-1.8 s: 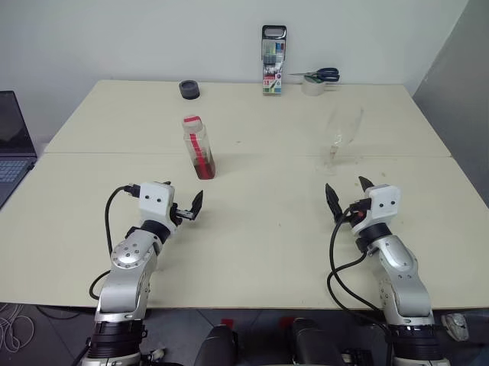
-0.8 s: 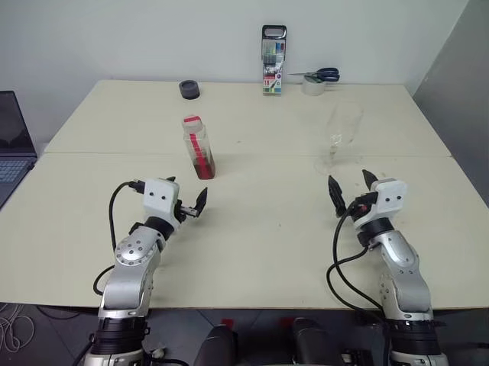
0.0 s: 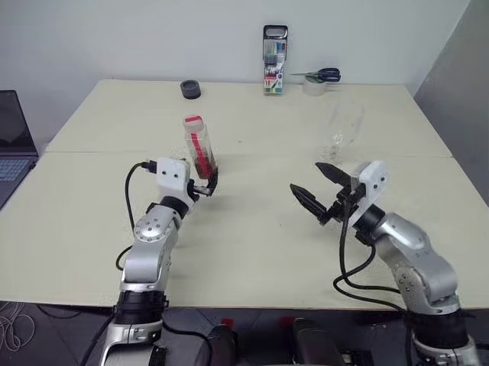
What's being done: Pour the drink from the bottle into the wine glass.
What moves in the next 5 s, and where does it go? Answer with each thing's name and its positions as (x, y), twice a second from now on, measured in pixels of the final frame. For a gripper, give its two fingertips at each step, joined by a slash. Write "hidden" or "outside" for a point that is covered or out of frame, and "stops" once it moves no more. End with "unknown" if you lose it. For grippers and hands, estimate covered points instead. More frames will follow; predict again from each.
clear bottle with red stripe: (199, 149) (199, 149) (199, 149) (199, 149) (205, 152) (218, 159) (231, 166) (258, 178) (276, 184) (284, 187) (287, 189)
bottle cap with red stripe: (193, 122) (193, 122) (193, 122) (193, 122) (198, 125) (212, 132) (225, 140) (259, 152) (279, 158) (289, 162) (293, 165)
left gripper: (184, 159)/(217, 167) (181, 149)/(216, 154) (178, 140)/(216, 143) (178, 133)/(216, 135) (187, 131)/(223, 134) (206, 138)/(235, 142) (225, 144)/(247, 150) (264, 158)/(278, 170) (288, 167)/(296, 182) (300, 171)/(305, 188) (305, 173)/(310, 190)
right gripper: (290, 184)/(315, 162) (285, 185)/(308, 163) (279, 180)/(301, 158) (275, 176)/(297, 152) (275, 176)/(296, 152) (276, 176)/(298, 151) (277, 176)/(300, 151) (276, 172)/(299, 149) (273, 165)/(295, 145) (274, 166)/(289, 147) (280, 172)/(286, 153)

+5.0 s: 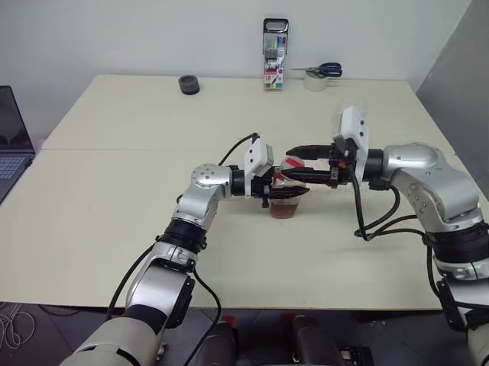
clear bottle with red stripe: (287, 189) (289, 183) stops
bottle cap with red stripe: (293, 165) (295, 157) stops
left gripper: (305, 173)/(310, 190) (306, 167)/(311, 183) stops
right gripper: (280, 172)/(286, 153) (282, 166)/(303, 142) (278, 159)/(309, 137) (276, 155)/(299, 140) (280, 165)/(290, 148) (290, 178)/(303, 151) (278, 164)/(306, 143) (276, 150)/(298, 140) (277, 156)/(297, 140) (277, 165)/(298, 141) (280, 165)/(302, 138)

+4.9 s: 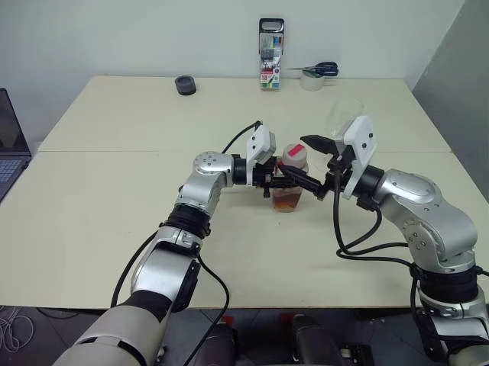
right gripper: (278, 165)/(300, 138) (288, 164)/(310, 138) (298, 163)/(321, 138) (284, 165)/(307, 137) (278, 159)/(303, 132) (282, 158)/(307, 132) (285, 161)/(310, 135) (287, 162)/(312, 136) (290, 164)/(316, 138) (289, 165)/(314, 140) (287, 167)/(311, 141)

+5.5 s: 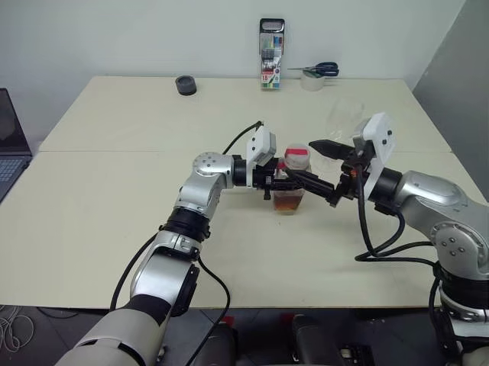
clear bottle with red stripe: (292, 181) (291, 185) (289, 185) (279, 181) (251, 168) (217, 155) (168, 149) (167, 151) (165, 152) stops
bottle cap with red stripe: (297, 155) (297, 159) (306, 160) (346, 177) (349, 200) (351, 218) hidden hidden hidden hidden hidden
left gripper: (309, 166)/(313, 182) (308, 170)/(313, 186) (306, 171)/(311, 187) (293, 165)/(300, 181) (259, 150)/(271, 162) (217, 135)/(235, 143) (154, 130)/(180, 133) (153, 136)/(185, 140) (152, 142)/(190, 147) (153, 151)/(192, 156) (168, 161)/(202, 172)
right gripper: (284, 169)/(308, 143) (283, 162)/(300, 141) (292, 163)/(303, 147) (332, 176)/(347, 166) (337, 201)/(357, 185) (324, 215)/(347, 194) (244, 191)/(264, 164) (240, 193)/(258, 166) (235, 196)/(253, 168) (240, 202)/(257, 174) (261, 201)/(282, 178)

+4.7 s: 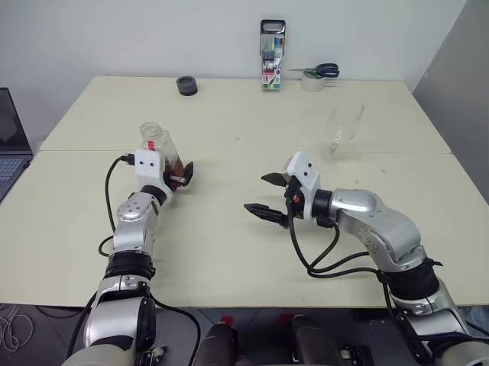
clear bottle with red stripe: (163, 155) (164, 154) (166, 154) (161, 156) (157, 157) (153, 158) (146, 160) (151, 159) stops
clear wine glass: (339, 134) (340, 135) (341, 135) (337, 135) (335, 133) (331, 132) (291, 140) (261, 150) (238, 158) stops
left gripper: (154, 155)/(193, 161) (177, 166)/(209, 179) (200, 177)/(225, 198) (224, 180)/(240, 209) (235, 189)/(242, 224) (235, 187)/(242, 222) (209, 193)/(222, 225) (195, 182)/(213, 211) (186, 169)/(207, 195) (188, 159)/(211, 186) (189, 156)/(213, 181)
right gripper: (244, 205)/(261, 178) (273, 197)/(296, 178) (303, 190)/(331, 178) (324, 173)/(357, 168) (315, 153)/(348, 148) (325, 147)/(331, 146) (284, 158)/(290, 156) (257, 168)/(263, 165) (235, 176)/(241, 172) (231, 187)/(252, 172) (243, 199)/(263, 181)

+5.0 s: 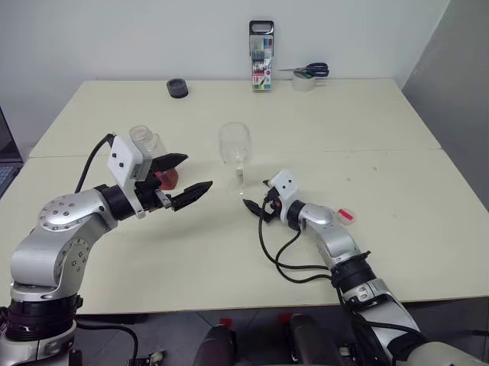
clear bottle with red stripe: (154, 158) (157, 157) (163, 155) (166, 154) (166, 154) (166, 153) (167, 153) (167, 153) (167, 153) (180, 139) (204, 117)
clear wine glass: (238, 158) (240, 158) (245, 157) stops
left gripper: (189, 156)/(213, 181) (176, 187)/(204, 205) (148, 187)/(181, 196) (138, 181)/(173, 186) (144, 172)/(178, 179) (149, 168)/(182, 179) (154, 168)/(189, 176) (154, 160)/(190, 167) (156, 152)/(183, 157) (171, 137)/(195, 143) (201, 113)/(220, 122)
right gripper: (243, 199)/(263, 181) (260, 231)/(272, 201) (258, 227)/(270, 194) (256, 223)/(269, 189) (257, 221)/(270, 186) (257, 222)/(270, 187) (259, 224)/(271, 189) (258, 224)/(271, 189) (256, 224)/(269, 188) (261, 206)/(277, 173) (265, 178)/(288, 147)

